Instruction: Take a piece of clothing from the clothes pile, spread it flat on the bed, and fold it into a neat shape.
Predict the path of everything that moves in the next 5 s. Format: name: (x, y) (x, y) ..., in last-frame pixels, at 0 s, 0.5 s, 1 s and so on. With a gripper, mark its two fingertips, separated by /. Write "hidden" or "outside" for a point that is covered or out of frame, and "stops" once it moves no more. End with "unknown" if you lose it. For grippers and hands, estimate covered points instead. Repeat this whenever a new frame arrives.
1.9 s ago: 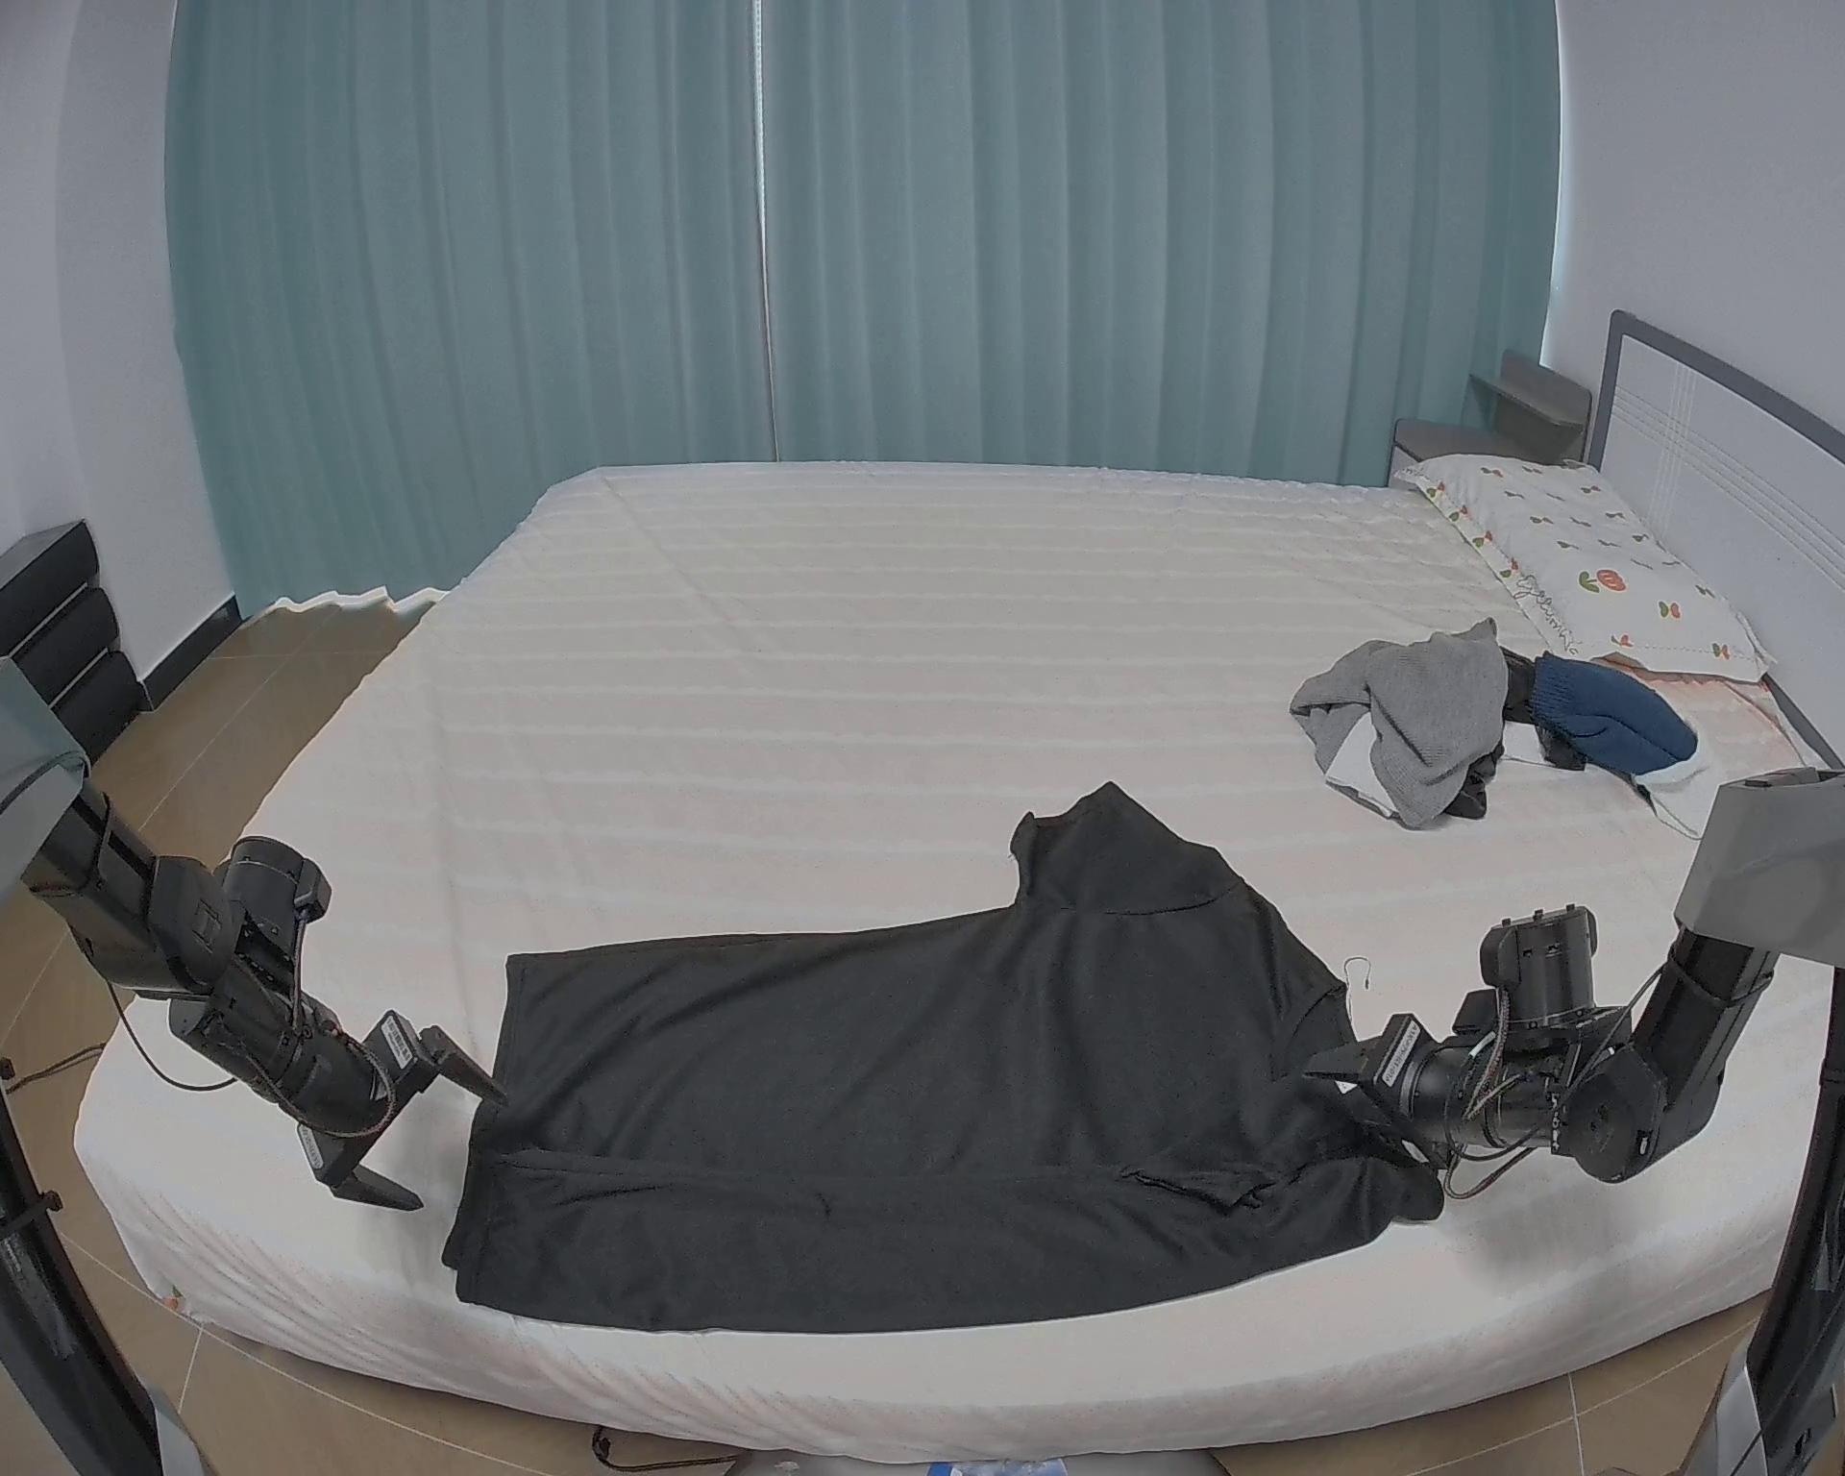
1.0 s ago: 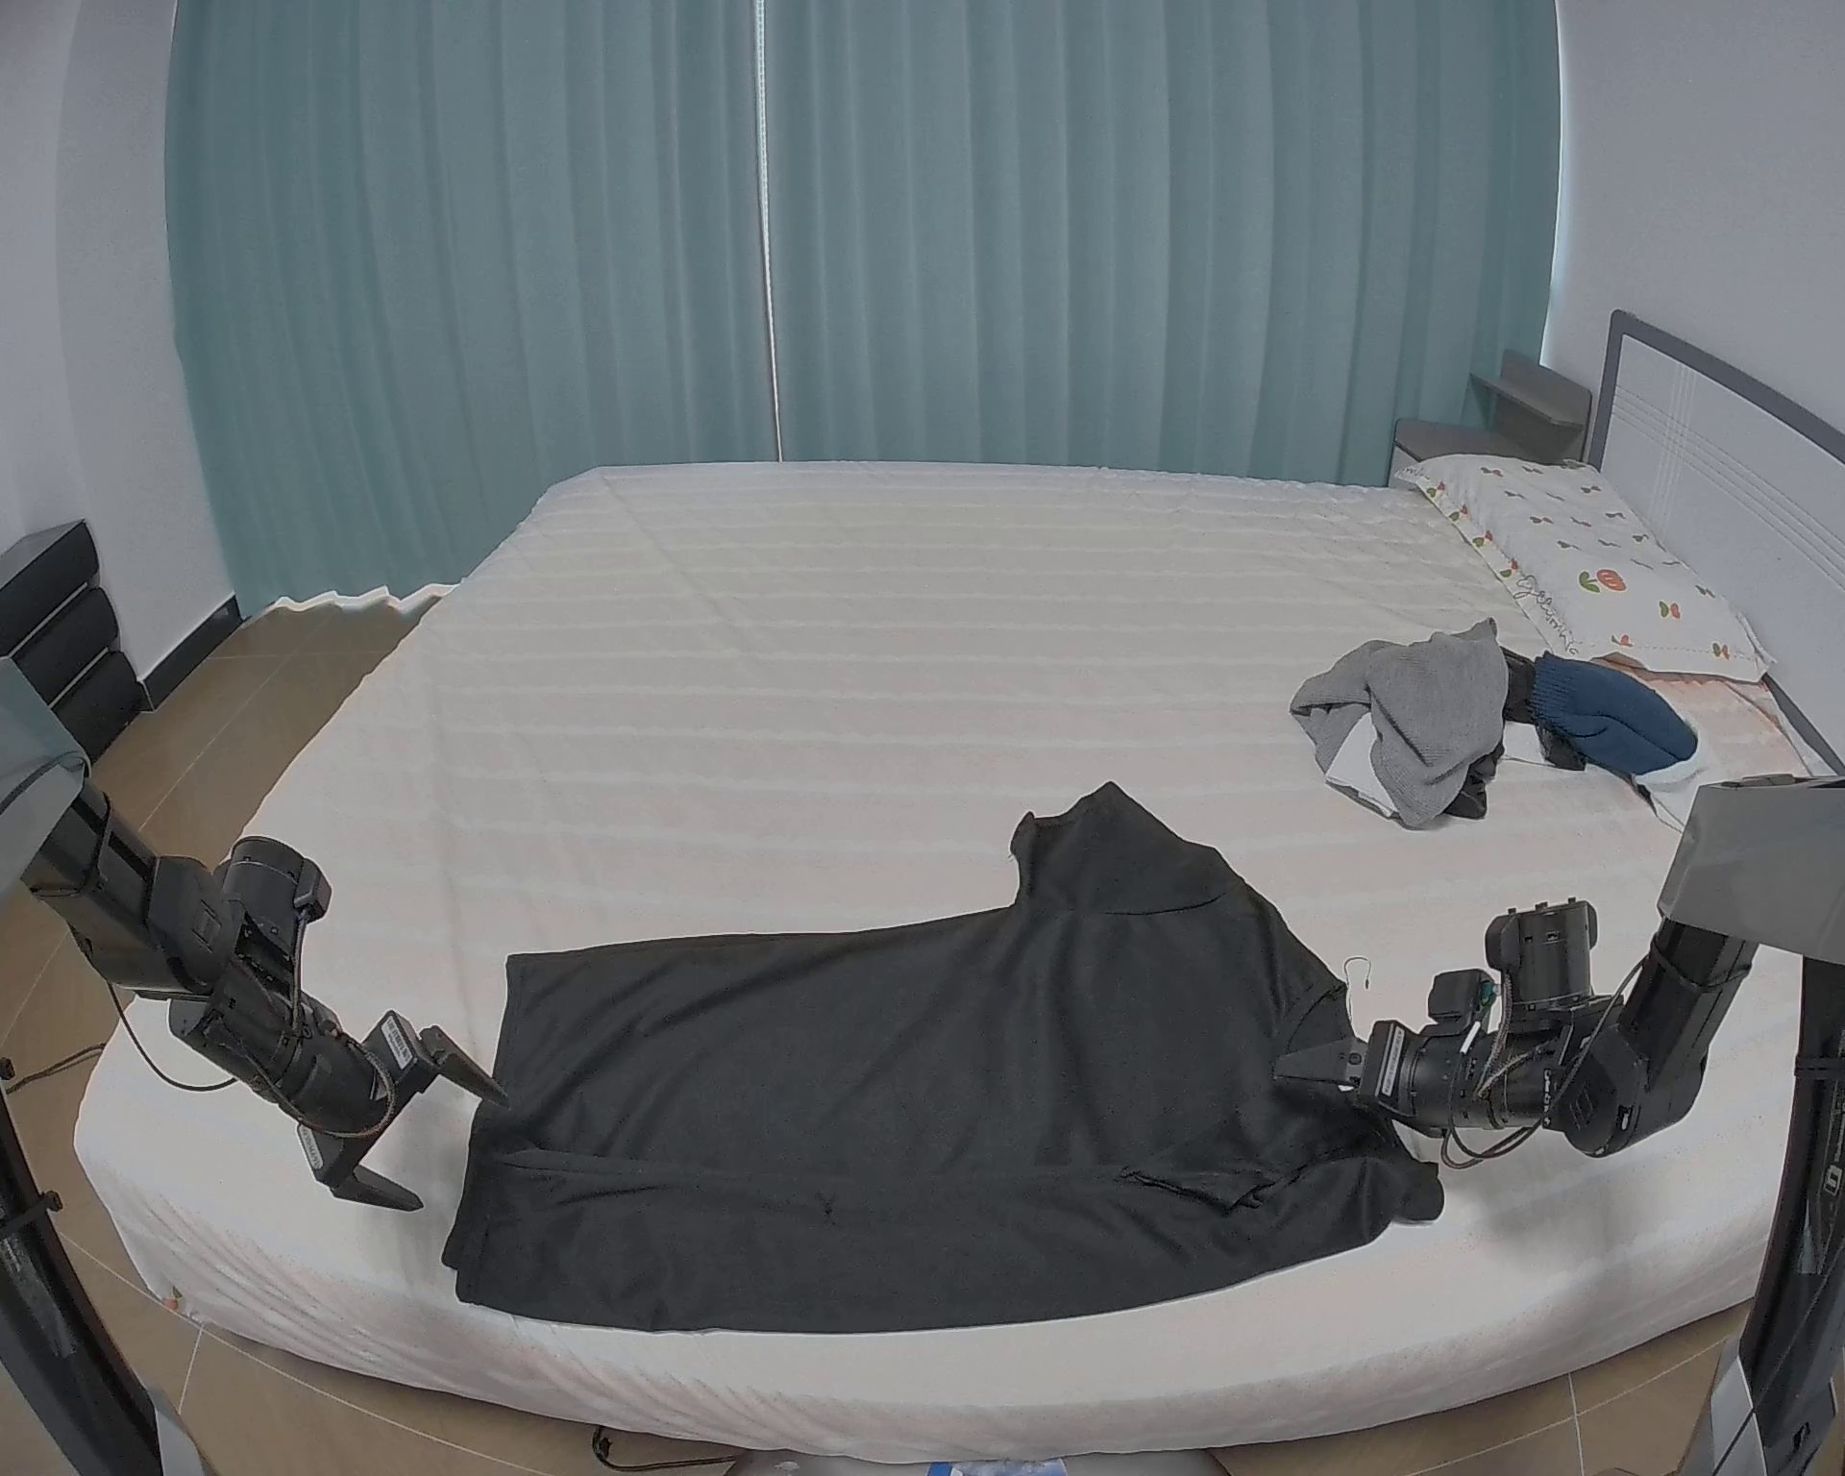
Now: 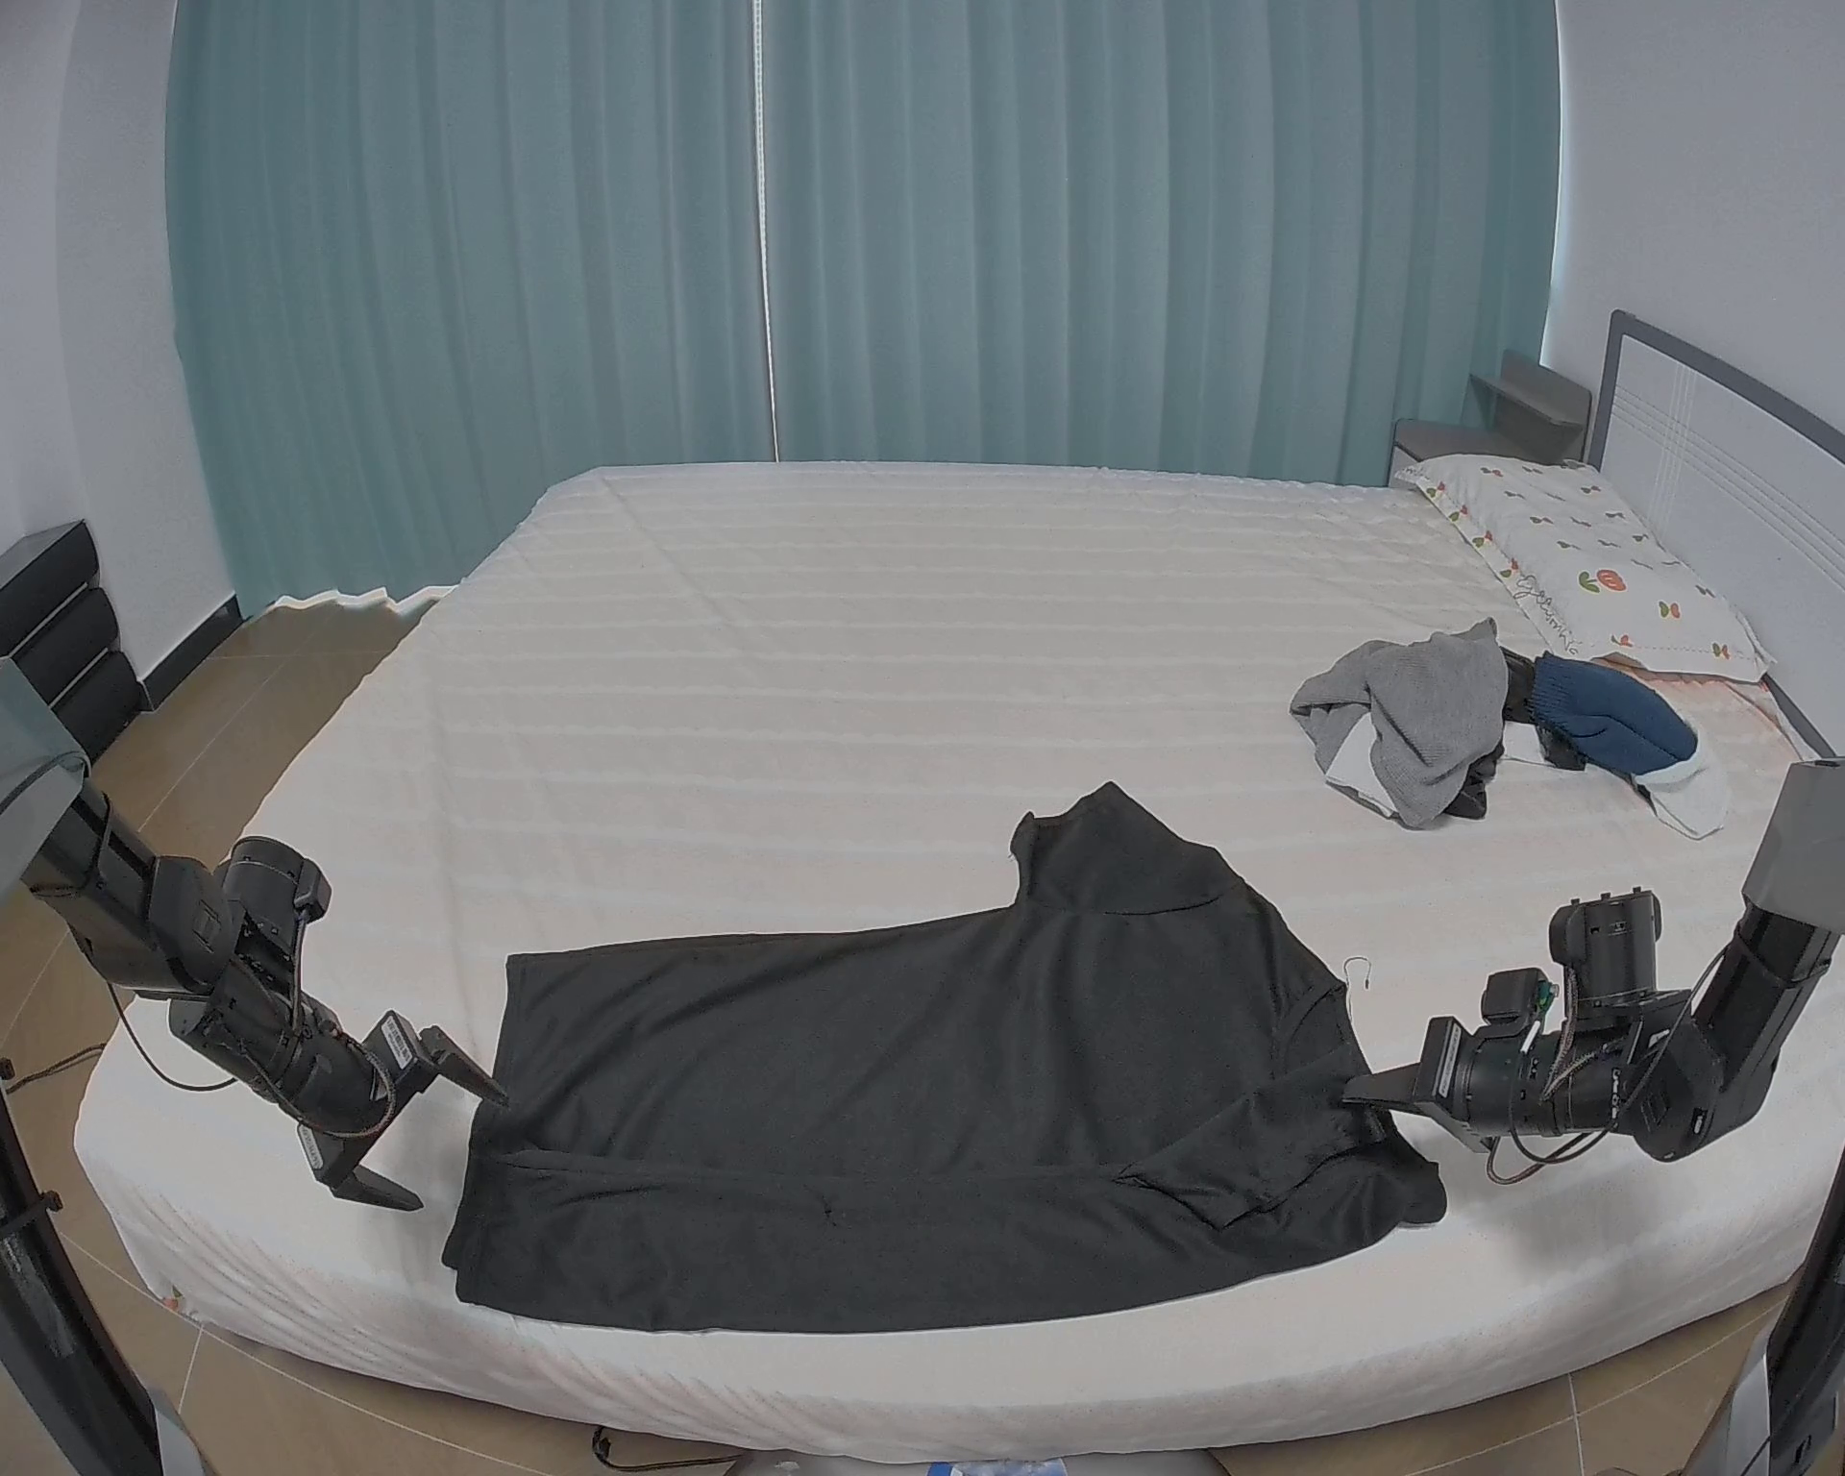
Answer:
robot's left gripper: (420, 1201)/(504, 1106) (420, 1200)/(504, 1106) (420, 1200)/(504, 1105) (420, 1200)/(504, 1105) (411, 1182)/(494, 1084) (413, 1140)/(495, 1040) (473, 987)/(550, 900) (499, 964)/(575, 899) (523, 975)/(575, 932) (530, 945)/(534, 941) (514, 906)/(518, 901)
robot's right gripper: (1356, 1073)/(1359, 1076) (1384, 1097)/(1388, 1101) (1408, 1139)/(1413, 1143) (1379, 1145)/(1463, 1183) (1373, 1026)/(1438, 1113) (1375, 978)/(1420, 1084) (1374, 996)/(1419, 1101) (1374, 1002)/(1419, 1106) (1371, 992)/(1417, 1096) (1311, 854)/(1364, 952) (1238, 793)/(1315, 861)

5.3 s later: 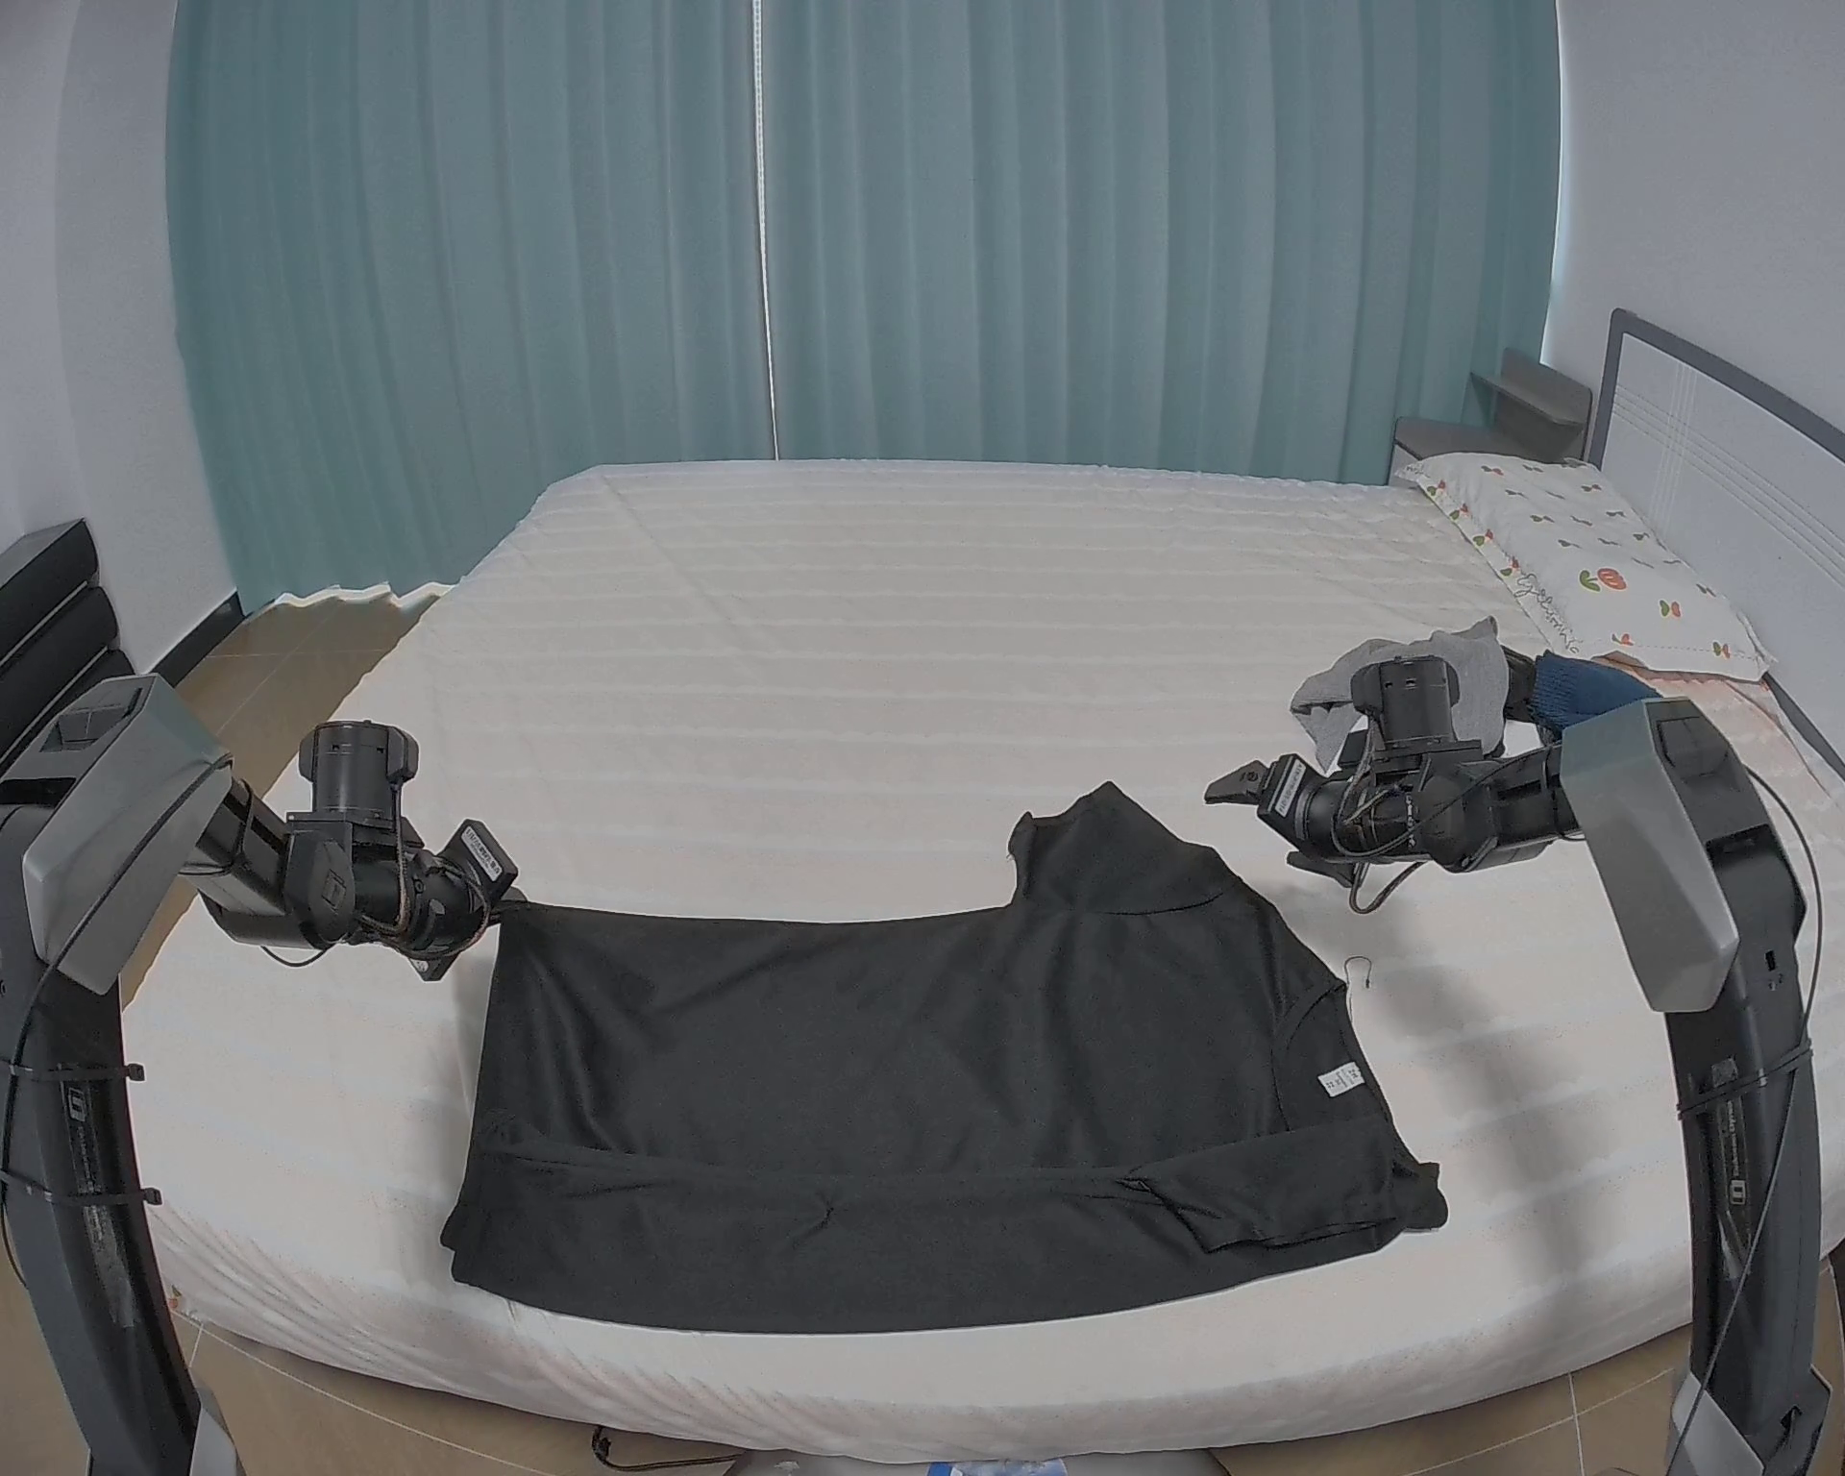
black T-shirt: (943, 1087) (942, 1086) (940, 1084) (933, 1070) (925, 1055) (937, 1086) (948, 1117) (954, 1138) stops
robot's left gripper: (518, 910)/(522, 905) (519, 912)/(523, 907) (518, 909)/(522, 903) (493, 879)/(498, 874) (492, 881)/(496, 875) (482, 919)/(487, 914) (462, 1031)/(468, 1028) (462, 1093)/(468, 1090) (464, 1126)/(499, 1111) (430, 1123)/(536, 1077) (450, 1099)/(547, 1037)
robot's right gripper: (1213, 792)/(1290, 853) (1192, 834)/(1265, 888) (1224, 853)/(1228, 856) (1260, 761)/(1264, 765) (1283, 795)/(1287, 799) (1314, 835)/(1318, 839) (1340, 942)/(1344, 945) (1354, 991)/(1358, 993) (1333, 997)/(1377, 1015) (1310, 933)/(1389, 985) (1303, 915)/(1370, 992)

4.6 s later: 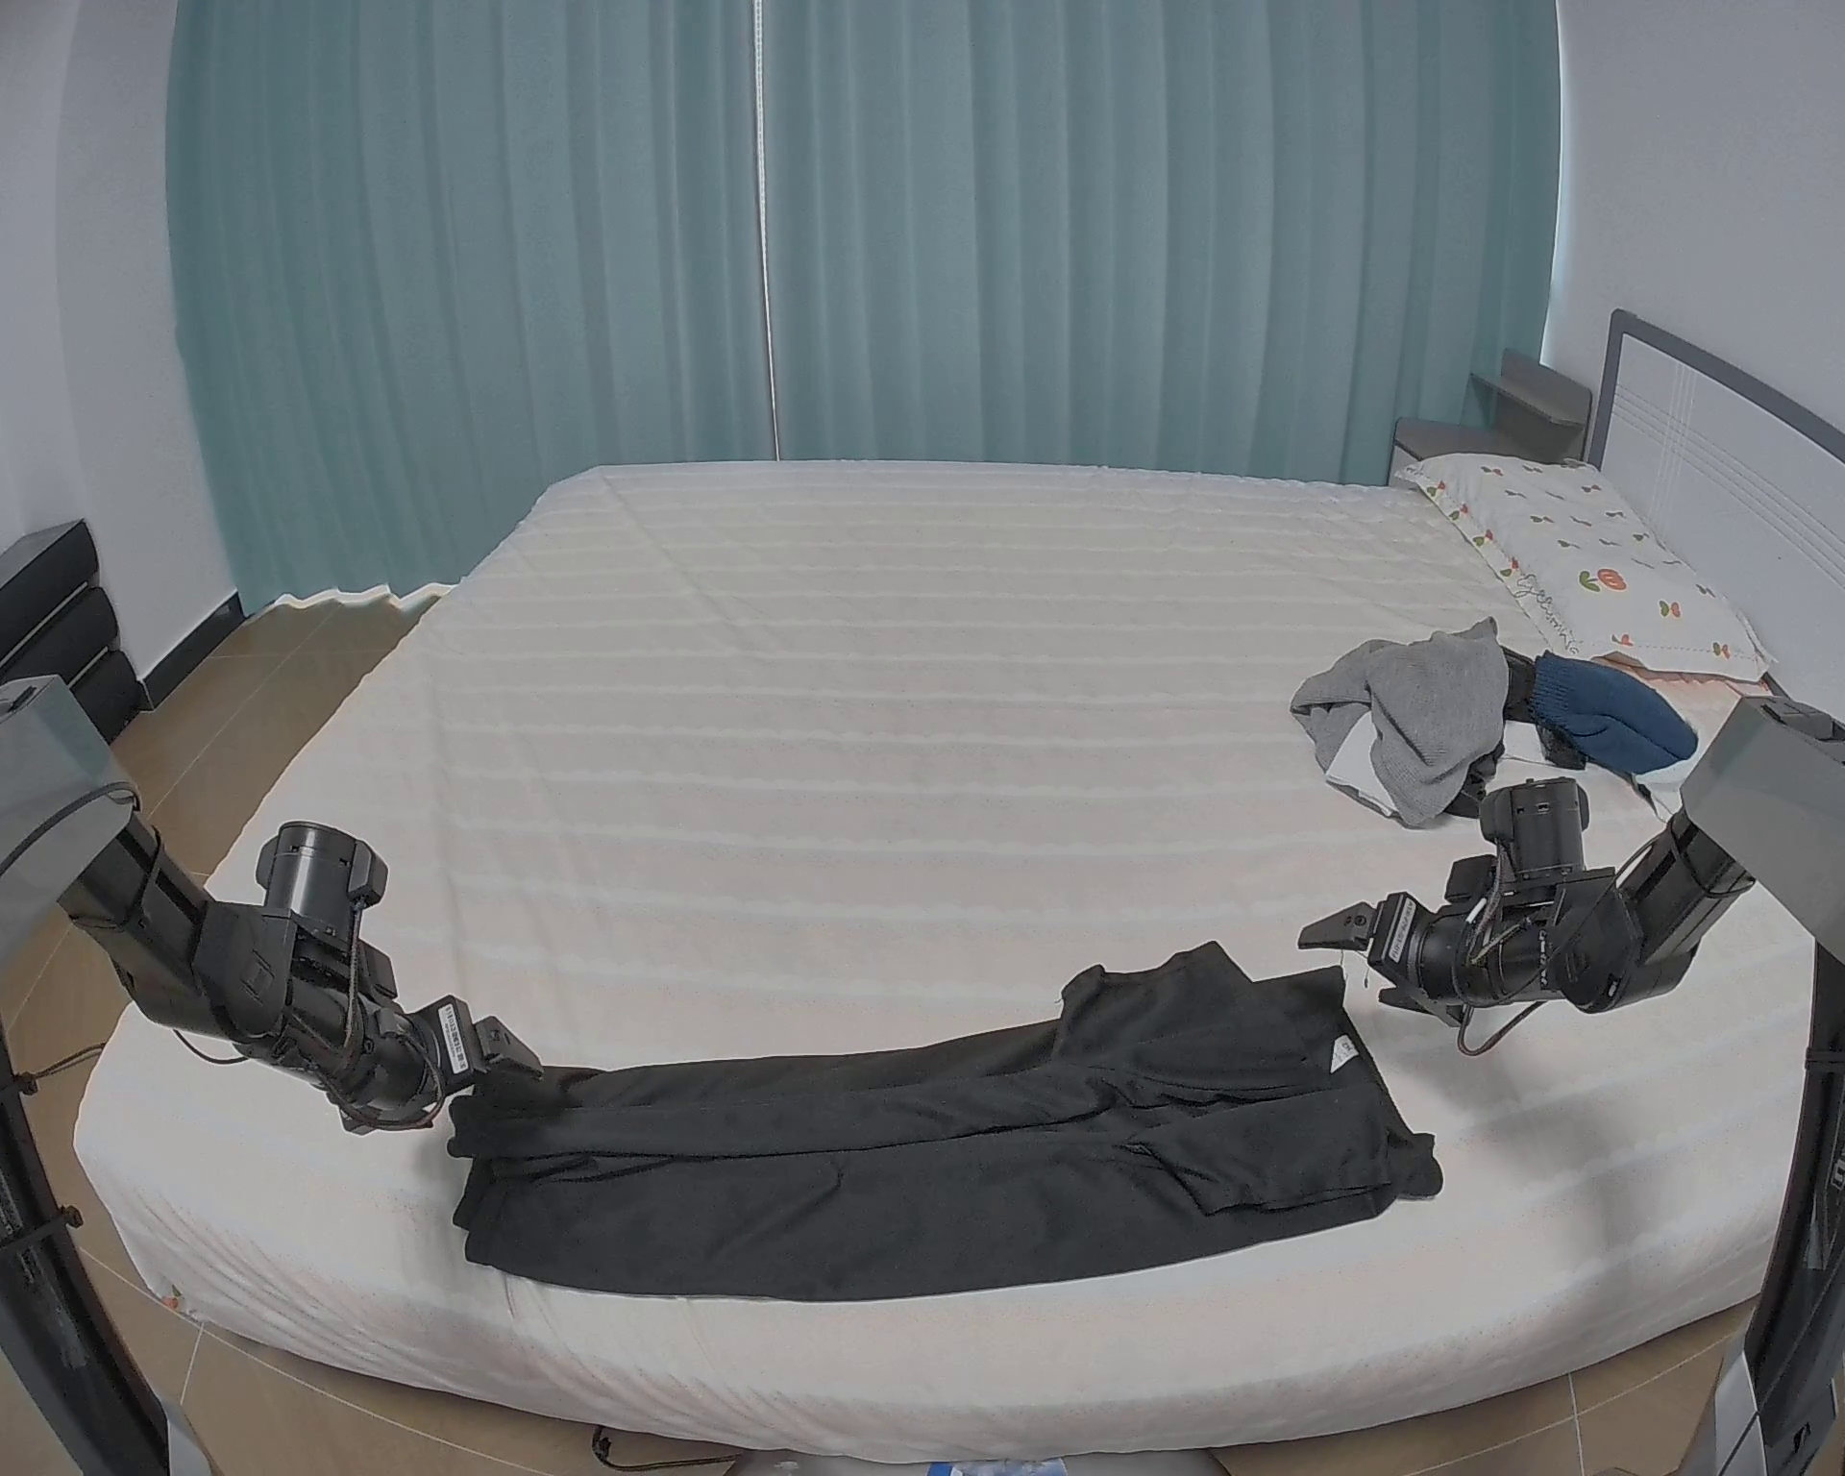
black T-shirt: (954, 1142) (952, 1141) (950, 1140) (949, 1139) (949, 1139) (949, 1139) (949, 1139) (951, 1116) (936, 1092) (920, 1068) (909, 1060)
robot's left gripper: (430, 1116)/(535, 1068) (459, 1092)/(552, 1024) (494, 1060)/(498, 1055) (469, 1046)/(473, 1041) (469, 1049)/(474, 1044) (439, 1085)/(512, 1005) (428, 1089)/(498, 993) (428, 1168)/(494, 1061) (444, 1153)/(498, 1039) (462, 1172)/(525, 1065) (468, 1188)/(538, 1089)
robot's right gripper: (1307, 923)/(1383, 982) (1305, 914)/(1370, 992) (1308, 903)/(1370, 983) (1295, 907)/(1350, 975) (1325, 924)/(1329, 929) (1311, 879)/(1360, 951) (1341, 908)/(1393, 1002) (1377, 984)/(1424, 1085) (1390, 999)/(1430, 1102) (1360, 1010)/(1399, 1118) (1326, 1025)/(1372, 1131)

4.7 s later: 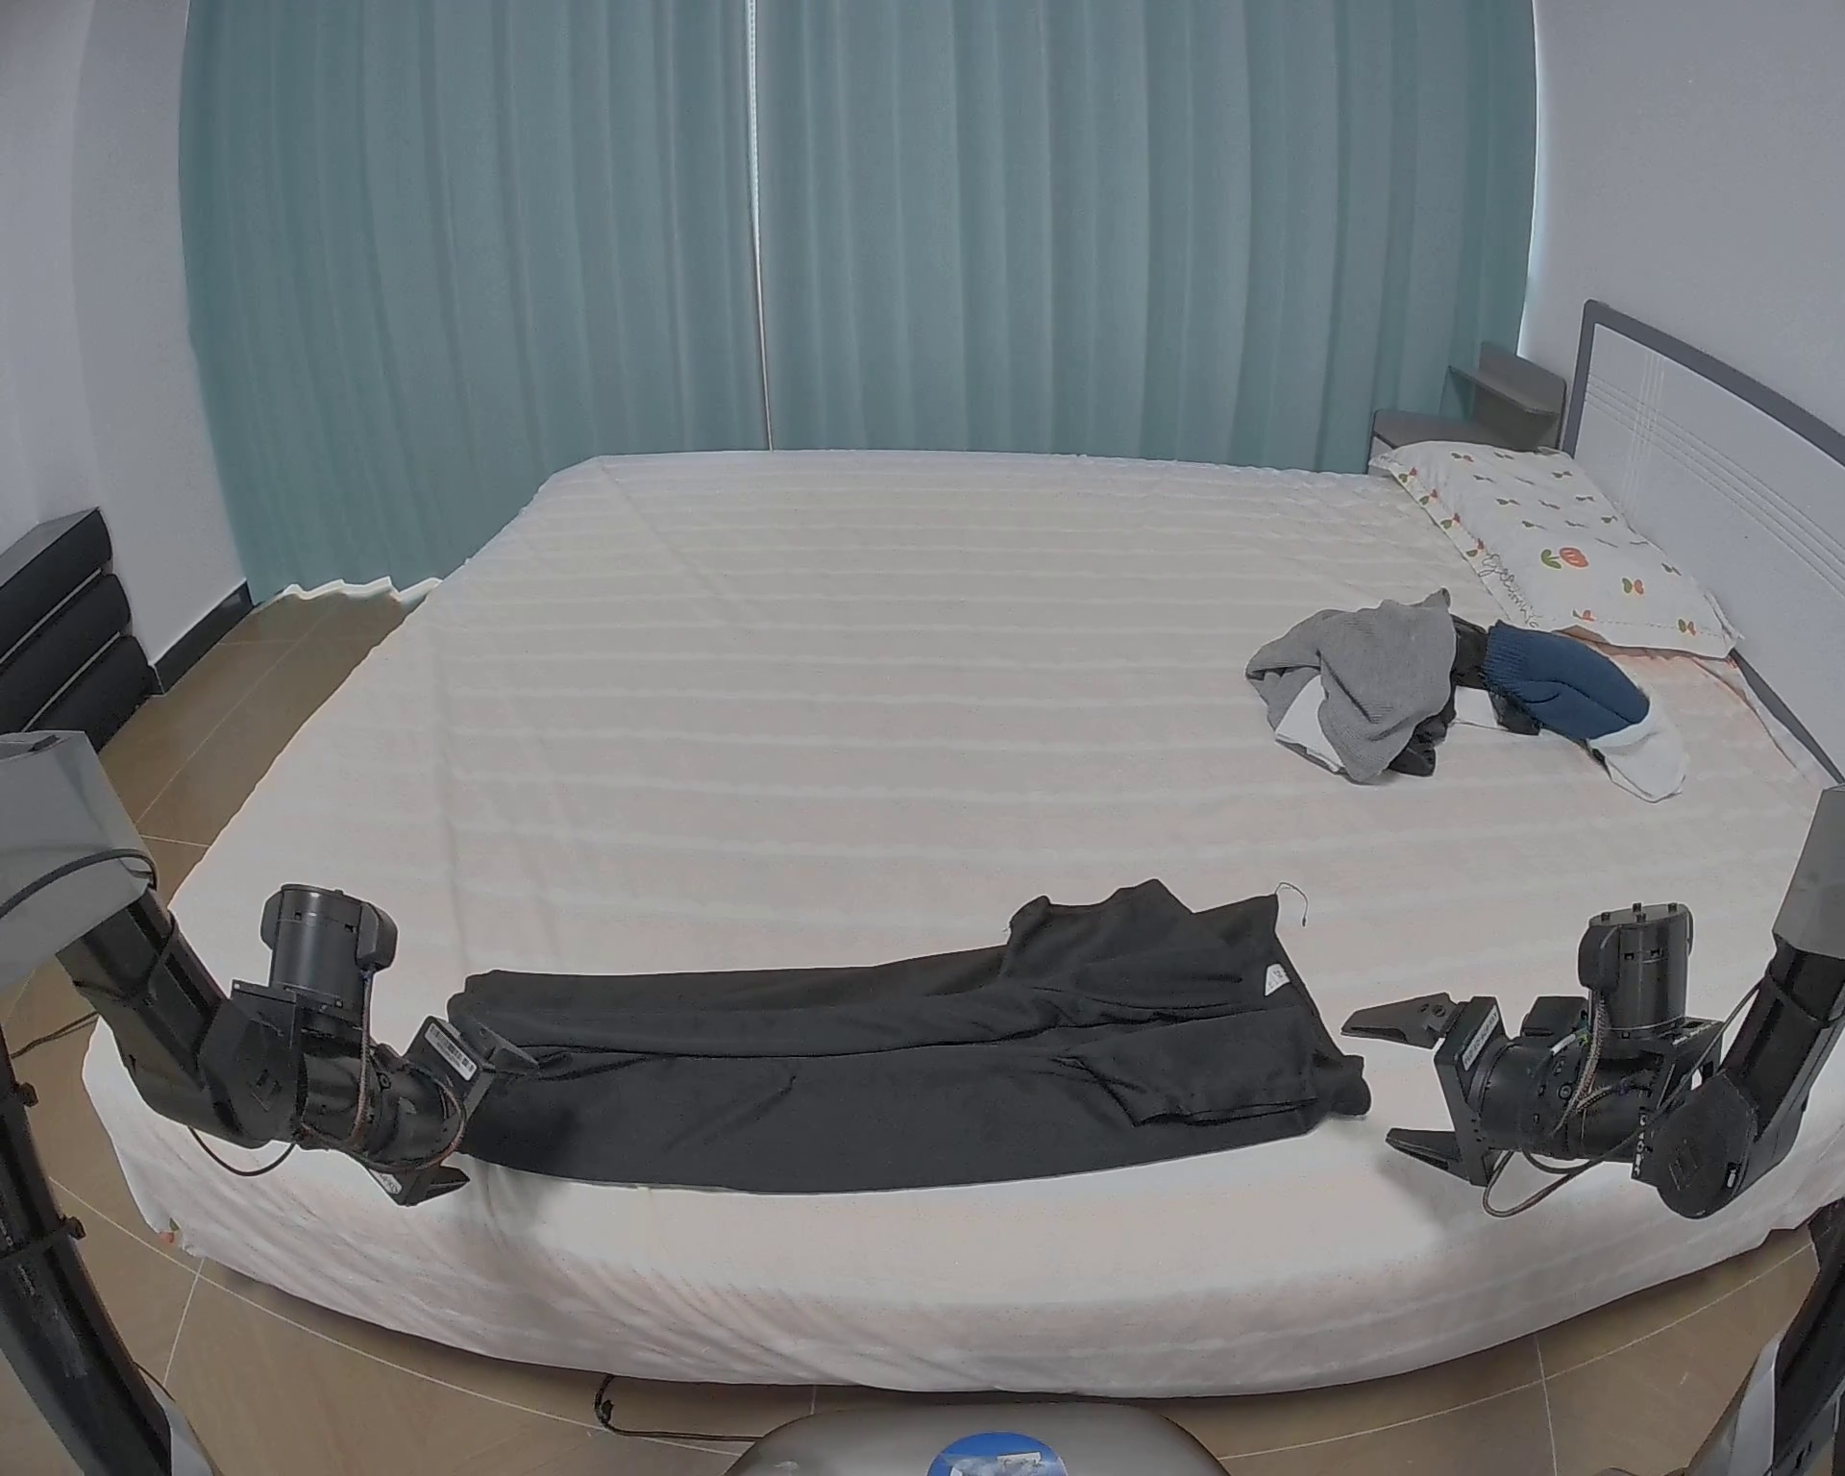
black T-shirt: (914, 1058) (906, 1061) (898, 1065) (891, 1065) (885, 1060) (882, 1058) (881, 1076) (880, 1093) stops
robot's left gripper: (467, 1177)/(534, 1075) (459, 1195)/(531, 1100) (475, 1135)/(479, 1130) (462, 1126)/(465, 1120) (454, 1118)/(458, 1112) (428, 1127)/(433, 1122) (421, 1158)/(426, 1154) (375, 1199)/(467, 1127) (356, 1120)/(440, 1037) (421, 1057)/(441, 1036) (420, 1000)/(424, 995)
robot's right gripper: (1351, 1015)/(1392, 1122) (1311, 1034)/(1358, 1139) (1261, 1056)/(1319, 1157) (1232, 1030)/(1288, 1118) (1273, 1093)/(1277, 1099) (1295, 1113)/(1300, 1119) (1293, 1156)/(1298, 1162) (1267, 1074)/(1344, 1162) (1307, 965)/(1386, 1054) (1300, 921)/(1377, 1013) (1212, 918)/(1289, 1019)

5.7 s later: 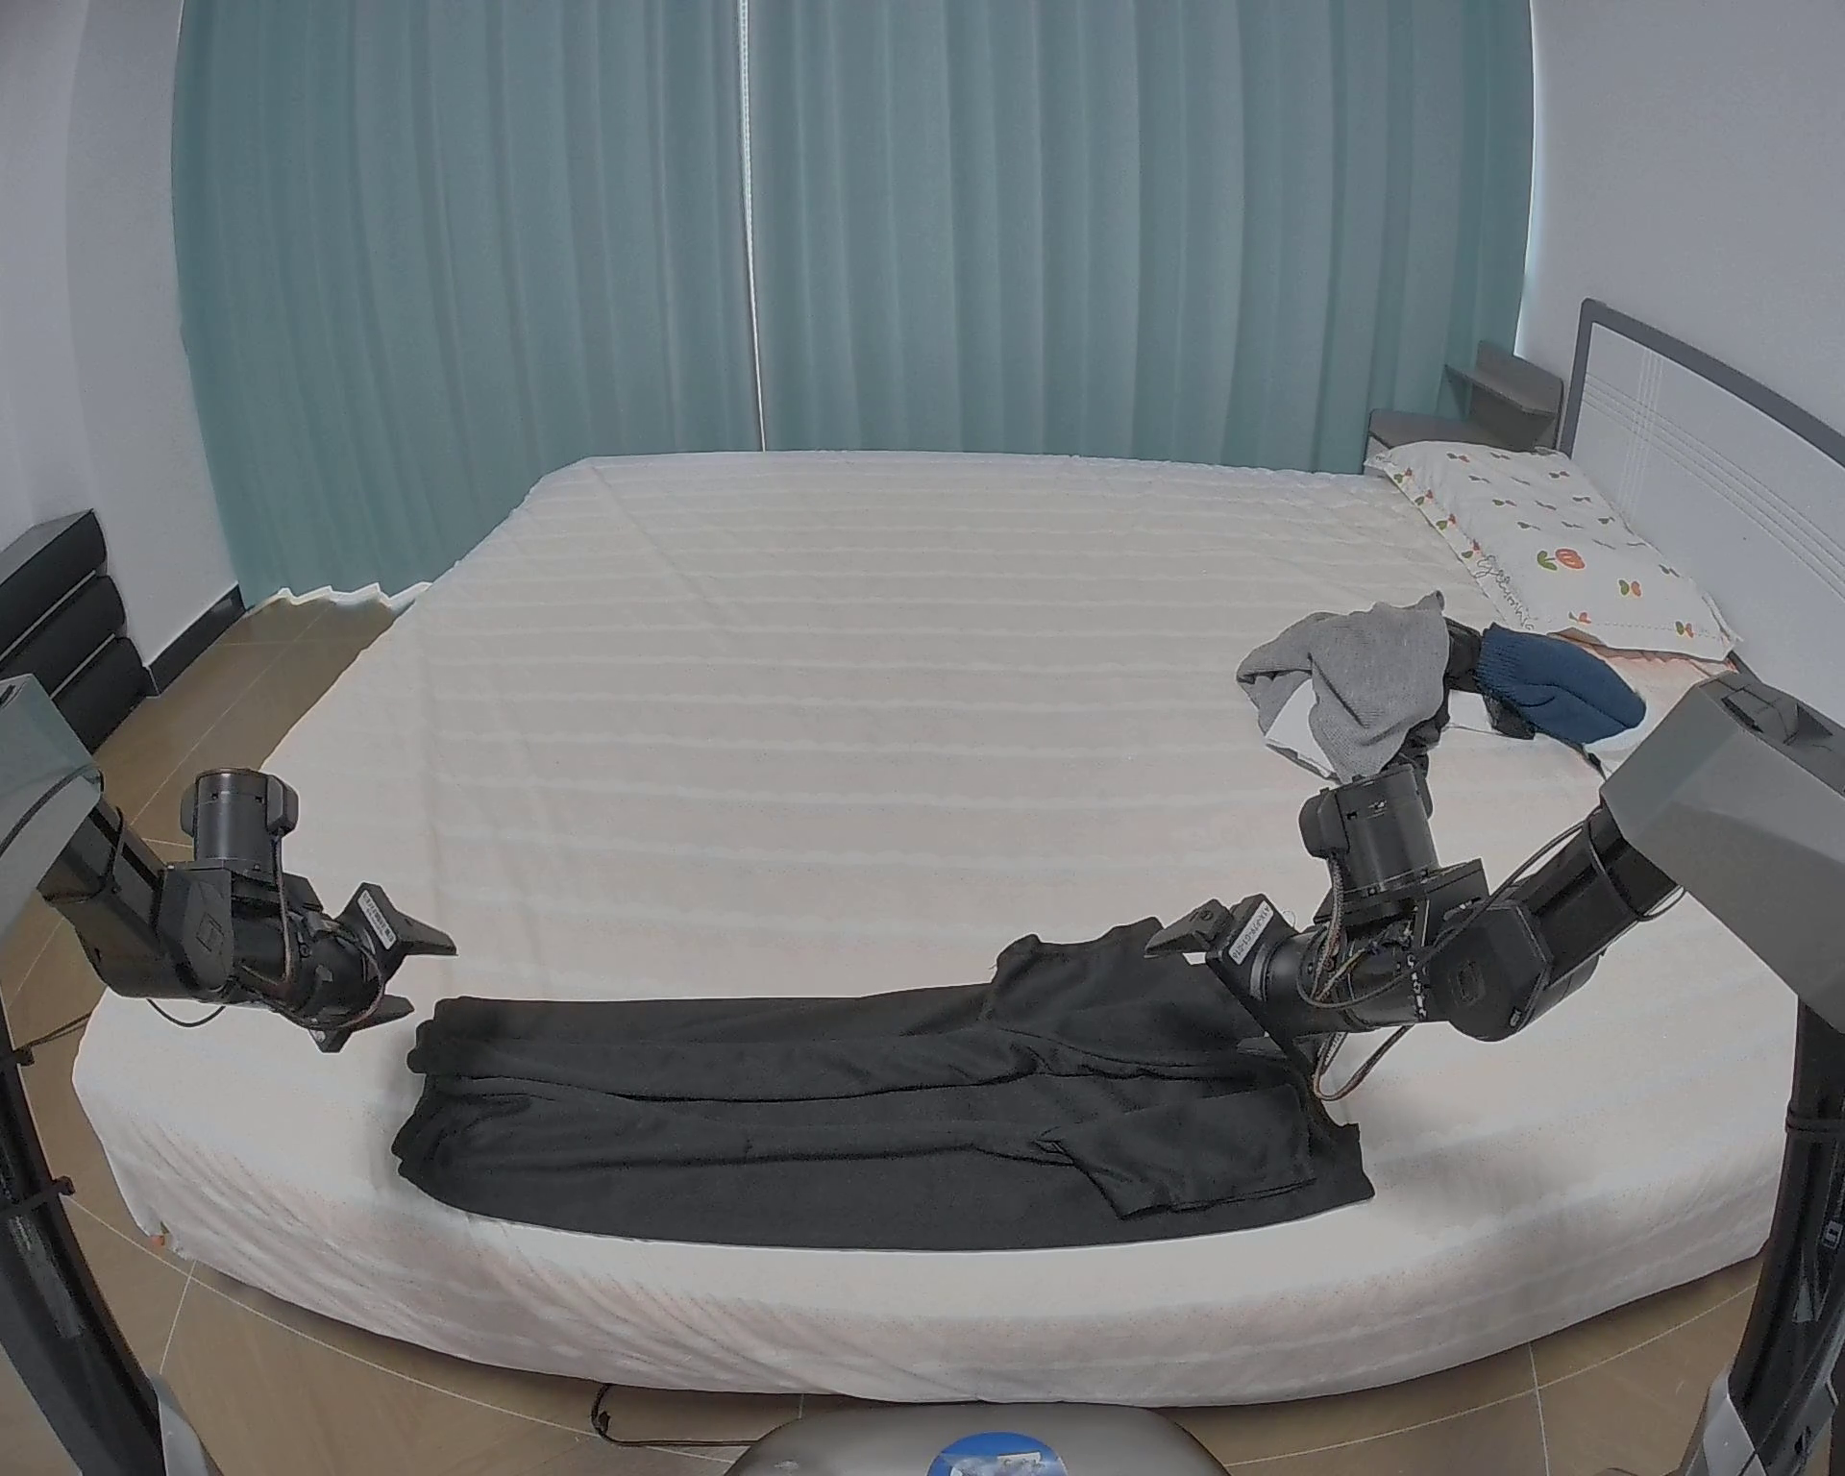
robot's left gripper: (405, 1008)/(458, 942) (403, 1029)/(476, 977) (424, 1038)/(472, 1006) (439, 1016)/(443, 1012) (433, 936)/(436, 931) (431, 924)/(435, 919) stops
robot's right gripper: (1159, 935)/(1244, 1031) (1166, 936)/(1251, 1029) (1165, 943)/(1251, 1035) (1164, 923)/(1245, 1020) (1120, 917)/(1197, 1020) (1104, 937)/(1182, 1042) (1099, 956)/(1182, 1058) (1086, 987)/(1175, 1083) (1142, 935)/(1232, 1026) (1181, 962)/(1275, 1042) (1172, 986)/(1265, 1048)

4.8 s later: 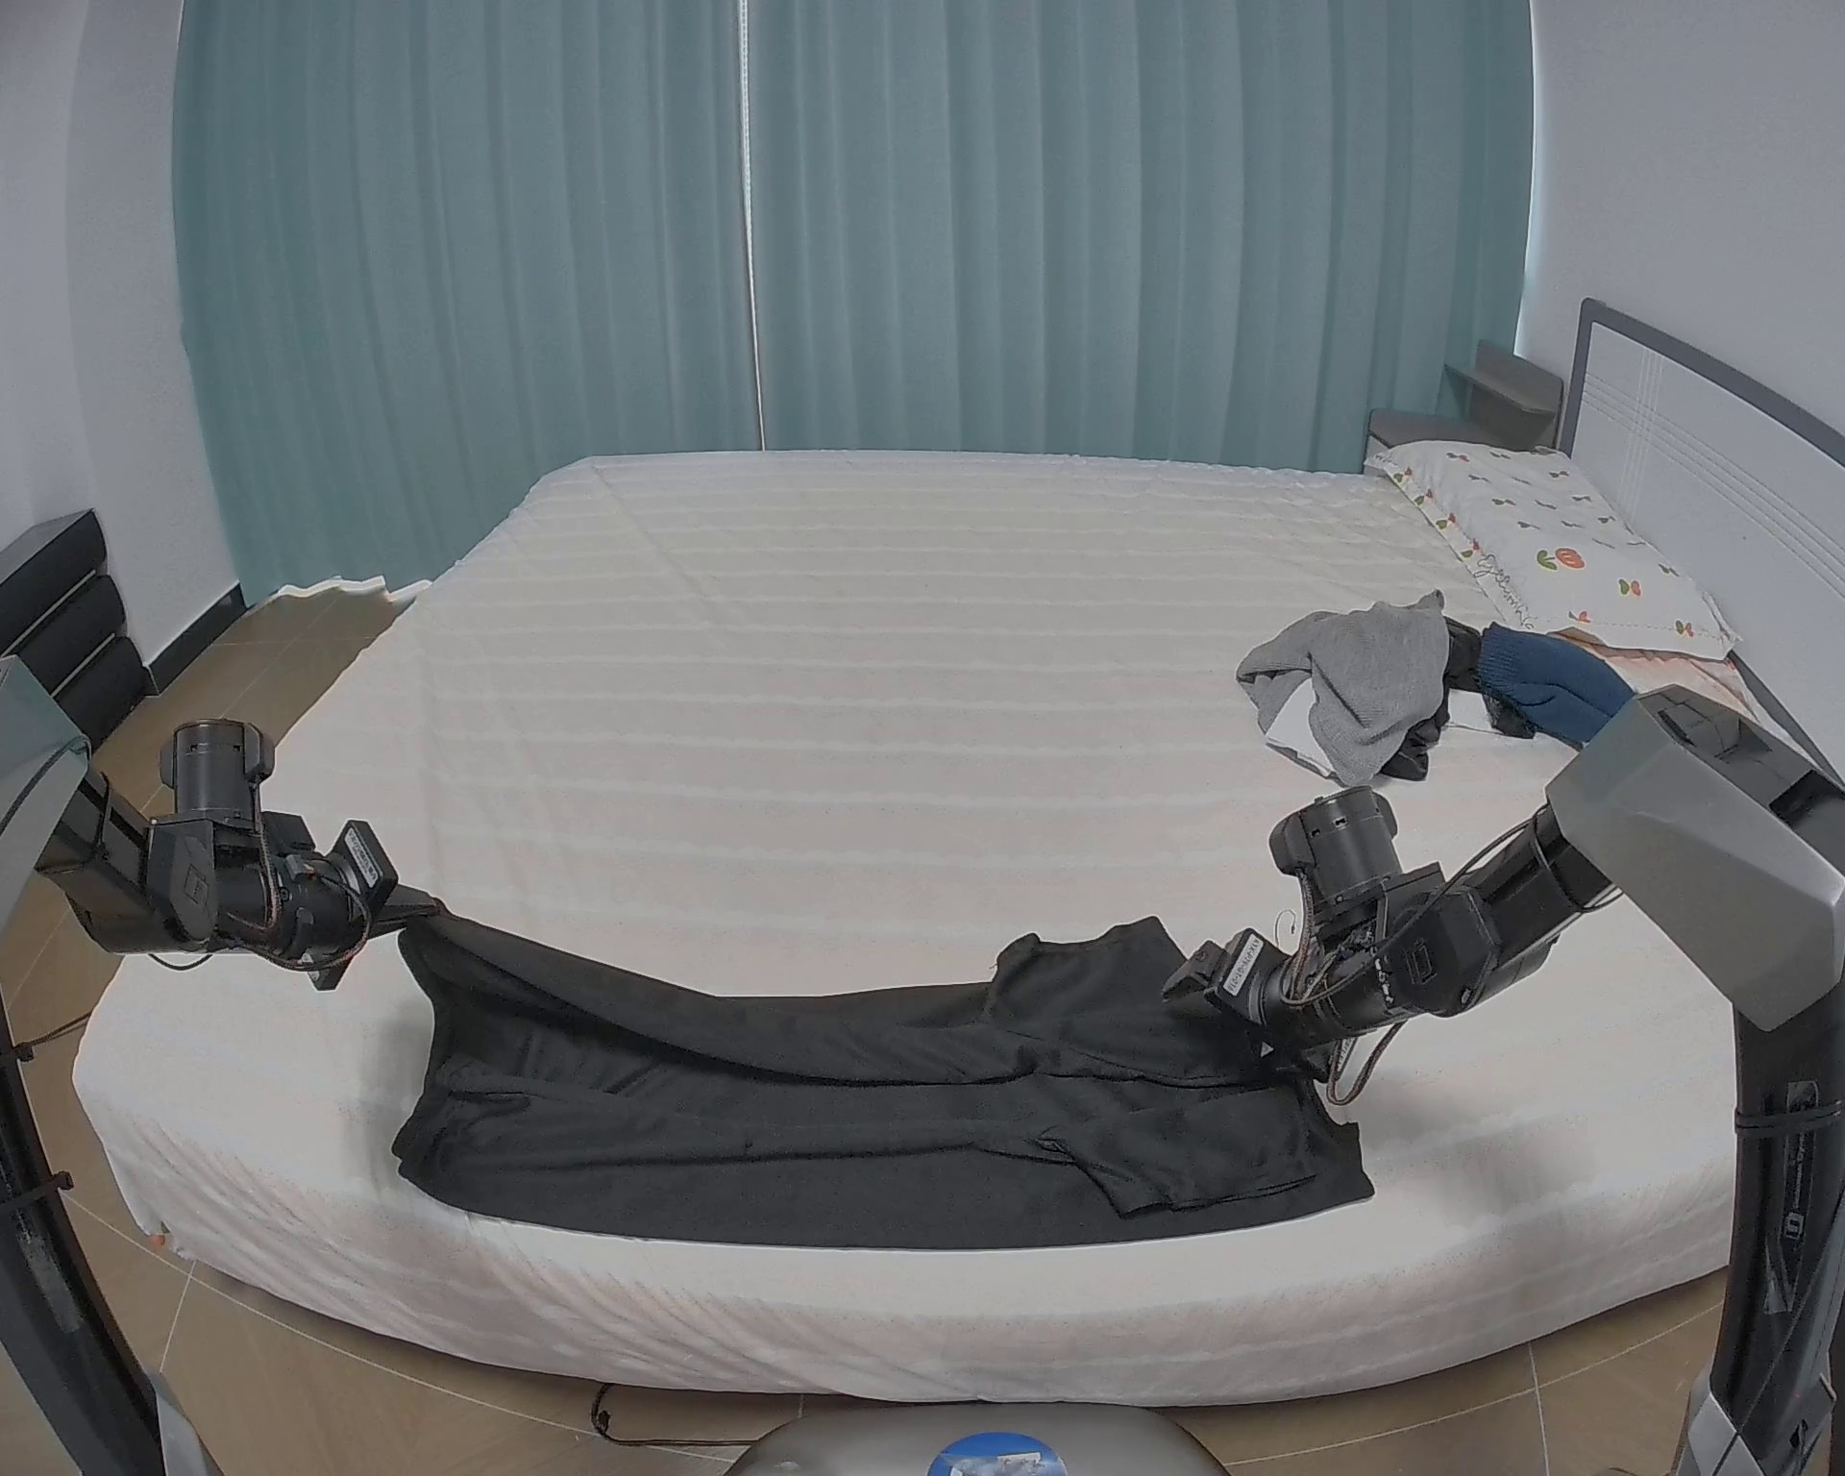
black T-shirt: (876, 1095) (876, 1095) (871, 1084) (869, 1045) (868, 1038) (874, 1080) (886, 1102) stops
robot's left gripper: (428, 912)/(431, 907) (428, 912)/(431, 906) (423, 909)/(427, 903) (407, 842)/(410, 837) (414, 852)/(417, 847) (415, 956)/(419, 952) (404, 1056)/(409, 1054) (369, 1089)/(449, 1051) (389, 1022)/(461, 947) (454, 999)/(469, 985) (435, 950)/(439, 945)
robot's right gripper: (1173, 976)/(1271, 1047) (1223, 1003)/(1230, 1008) (1253, 915)/(1258, 920) (1245, 806)/(1250, 811) (1247, 815)/(1252, 819) (1279, 920)/(1284, 925) (1267, 1019)/(1272, 1023) (1228, 983)/(1321, 1047) (1250, 931)/(1331, 1013) (1248, 913)/(1327, 996) (1234, 910)/(1310, 990)

